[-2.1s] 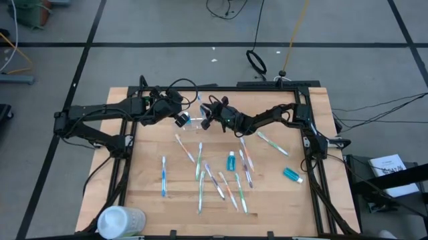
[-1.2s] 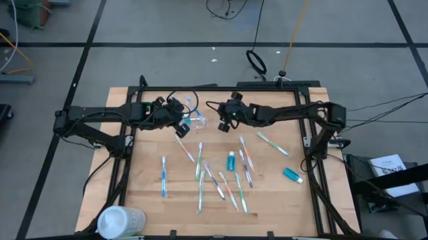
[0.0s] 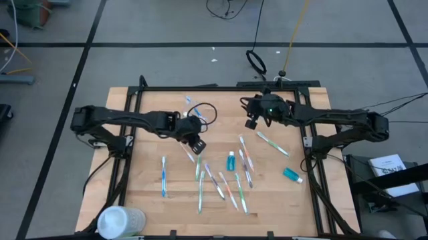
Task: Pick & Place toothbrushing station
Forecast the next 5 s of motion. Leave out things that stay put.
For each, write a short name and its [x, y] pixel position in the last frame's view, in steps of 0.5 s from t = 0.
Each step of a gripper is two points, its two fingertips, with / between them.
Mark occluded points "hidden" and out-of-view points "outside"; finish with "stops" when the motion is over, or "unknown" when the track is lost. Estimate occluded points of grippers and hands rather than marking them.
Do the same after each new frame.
green and white toothbrush: [199, 161] [198, 161] [198, 160] [197, 160] hidden [185, 127] [194, 138] [196, 139] [196, 140] [195, 140] [191, 127]
robot's left gripper: [199, 140]/[201, 141] [199, 151]/[203, 153] [198, 149]/[202, 151] [201, 150]/[201, 150] [201, 129]/[201, 129] [188, 108]/[188, 108] [191, 119]/[192, 119] [207, 134]/[207, 138] [203, 136]/[204, 140] [203, 139]/[203, 140] [203, 127]/[203, 127]
robot's right gripper: [242, 105]/[244, 100] [240, 108]/[242, 103] [240, 108]/[242, 103] [240, 109]/[242, 103] [241, 110]/[243, 105] [243, 112]/[246, 107] [247, 118]/[249, 113] [246, 129]/[247, 124] stops

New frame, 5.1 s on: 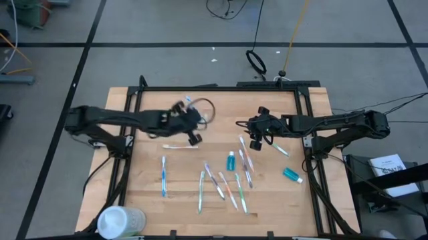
green and white toothbrush: [190, 124] [183, 110] [181, 107] [178, 108] [179, 111] stops
robot's left gripper: [199, 119]/[199, 119] [188, 104]/[188, 104] [182, 101]/[182, 101] [179, 102]/[179, 102] [178, 105]/[179, 106] [177, 111]/[181, 113] [182, 106]/[185, 109] [189, 116]/[192, 120] stops
robot's right gripper: [244, 130]/[246, 125] [244, 130]/[245, 125] [244, 130]/[245, 125] [244, 130]/[245, 125] [244, 130]/[245, 125] [244, 130]/[245, 124] [242, 129]/[244, 124] [235, 124]/[237, 118] [237, 151]/[236, 145] [230, 155]/[228, 150] [232, 157]/[230, 152]

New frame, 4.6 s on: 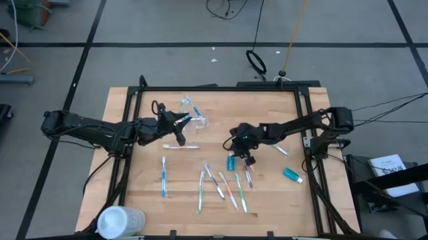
small teal mouthwash bottle: [231, 161] [231, 163] [229, 165] [229, 166] [227, 164] [227, 164] [227, 164] [225, 161] [221, 160] stops
robot's left gripper: [190, 114]/[192, 117] [189, 117]/[191, 120] [188, 118]/[191, 121] [189, 118]/[191, 122] [189, 118]/[191, 122] [189, 118]/[191, 122] [189, 118]/[191, 122] [190, 120]/[192, 123] [208, 135]/[208, 139] [221, 140]/[223, 148] [223, 149]/[226, 156]
robot's right gripper: [230, 156]/[228, 151] [233, 158]/[231, 153] [239, 156]/[237, 151] [234, 162]/[231, 157] [234, 163]/[231, 158] [233, 163]/[231, 158] [234, 163]/[232, 159] [232, 159]/[231, 156] [226, 154]/[225, 153] stops

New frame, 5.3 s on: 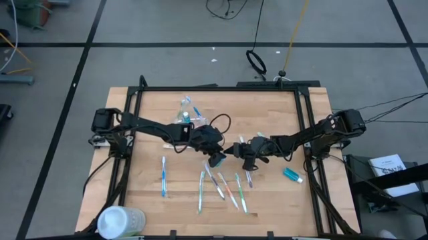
small teal mouthwash bottle: [220, 159] [220, 158] [217, 151] [214, 140] [200, 117] [190, 107] [190, 112] [192, 114] [192, 119] [192, 122] [193, 123]
robot's left gripper: [223, 150]/[226, 157] [224, 150]/[225, 154] [224, 149]/[225, 152] [221, 142]/[222, 145] [201, 102]/[204, 106] [193, 103]/[197, 106] [192, 108]/[195, 110] [193, 111]/[197, 112] [193, 110]/[198, 113] [193, 110]/[199, 114] [193, 106]/[200, 111]
robot's right gripper: [226, 152]/[224, 152] [225, 152]/[224, 151] [226, 147]/[224, 145] [227, 141]/[225, 137] [228, 135]/[227, 129] [228, 141]/[227, 133] stops

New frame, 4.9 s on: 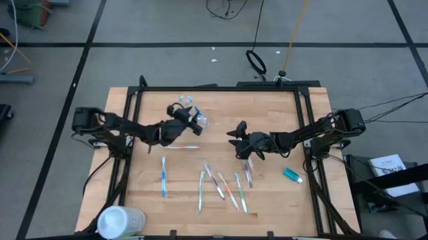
green and white toothbrush: [273, 144] [273, 144] [273, 144] [273, 144] [273, 144] [270, 143] [254, 139] [239, 134] [223, 126] [209, 116] [202, 113]
robot's left gripper: [193, 107]/[200, 112] [196, 112]/[202, 118] [196, 113]/[202, 119] [196, 114]/[202, 120] [196, 113]/[202, 119] [196, 113]/[202, 120] [197, 113]/[202, 120] [197, 113]/[202, 119] [189, 106]/[195, 113] stops
robot's right gripper: [228, 140]/[227, 134] [225, 151]/[223, 143] [233, 135]/[235, 126] [269, 137]/[274, 131] [265, 140]/[268, 134] [263, 144]/[265, 137] [257, 141]/[258, 140] [233, 131]/[233, 131] [220, 120]/[220, 120] [198, 105]/[198, 105] [201, 107]/[201, 107]

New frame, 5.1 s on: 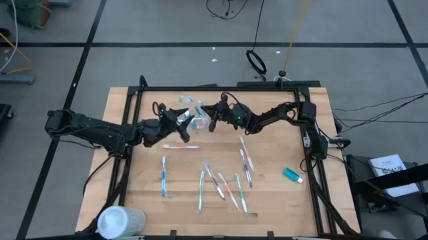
blue and white toothbrush: [163, 176] [163, 176] [163, 176] [163, 176] [163, 176] [162, 173] [162, 172] [162, 171] [167, 156] [173, 117] [171, 105]
robot's left gripper: [189, 109]/[194, 115] [192, 118]/[197, 124] [195, 126]/[199, 132] [184, 156]/[190, 161] [161, 169]/[169, 170] [156, 164]/[164, 166] [155, 160]/[163, 162] [155, 163]/[159, 163] [172, 145]/[172, 145] [174, 103]/[174, 103] [174, 101]/[174, 101]
robot's right gripper: [201, 107]/[201, 106] [202, 104]/[205, 100] [216, 103]/[219, 95] [228, 104]/[231, 97] [228, 104]/[230, 97] [227, 103]/[230, 96] [227, 103]/[230, 96] [227, 103]/[230, 96] [227, 103]/[230, 96] [231, 109]/[233, 102] [236, 115]/[239, 108]

